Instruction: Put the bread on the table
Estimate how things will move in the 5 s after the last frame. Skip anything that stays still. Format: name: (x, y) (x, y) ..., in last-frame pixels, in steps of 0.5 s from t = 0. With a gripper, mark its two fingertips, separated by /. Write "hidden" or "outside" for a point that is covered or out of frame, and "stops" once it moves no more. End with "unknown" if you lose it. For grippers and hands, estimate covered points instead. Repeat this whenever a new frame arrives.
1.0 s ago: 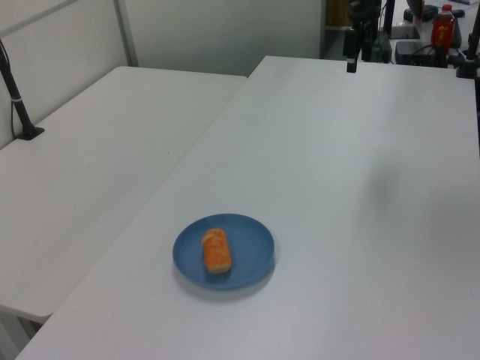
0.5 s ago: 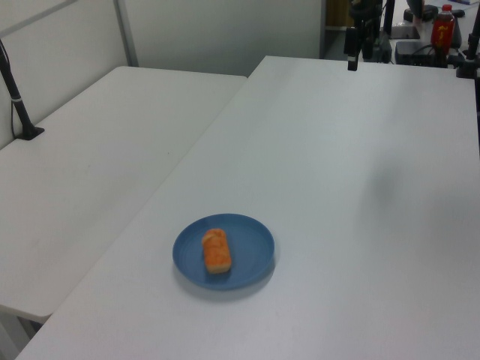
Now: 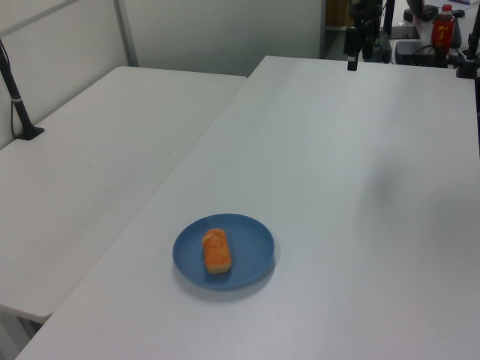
golden bread loaf: (216, 251) (216, 251) (216, 251) (216, 251) (216, 251) (216, 251) (216, 251) (216, 251) (217, 251) (205, 208) (237, 140)
gripper: (366, 60)/(352, 71) (343, 70)/(321, 75) (292, 126)/(261, 132) (269, 180)/(236, 190) (261, 218)/(228, 231) (250, 228)/(216, 239) (237, 230)/(203, 237) (232, 238)/(200, 244) (217, 244)/(212, 246) (206, 207)/(202, 208) (234, 136)/(231, 137)

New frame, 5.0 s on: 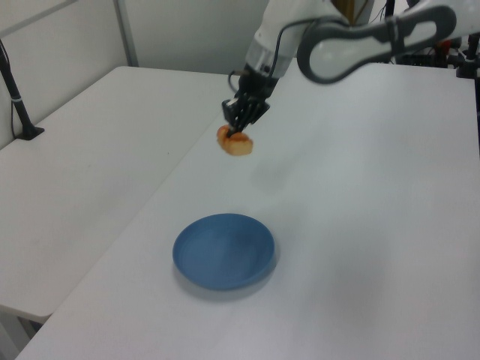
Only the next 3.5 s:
golden bread loaf: (235, 141) (273, 121) (275, 132) (274, 144) (268, 153) (265, 157) stops
gripper: (231, 139)/(228, 140) (269, 117)/(268, 118) (274, 128)/(273, 129) (271, 143)/(270, 143) (265, 150)/(263, 152) (266, 149)/(261, 155) (270, 144)/(260, 155) (268, 137)/(257, 145)

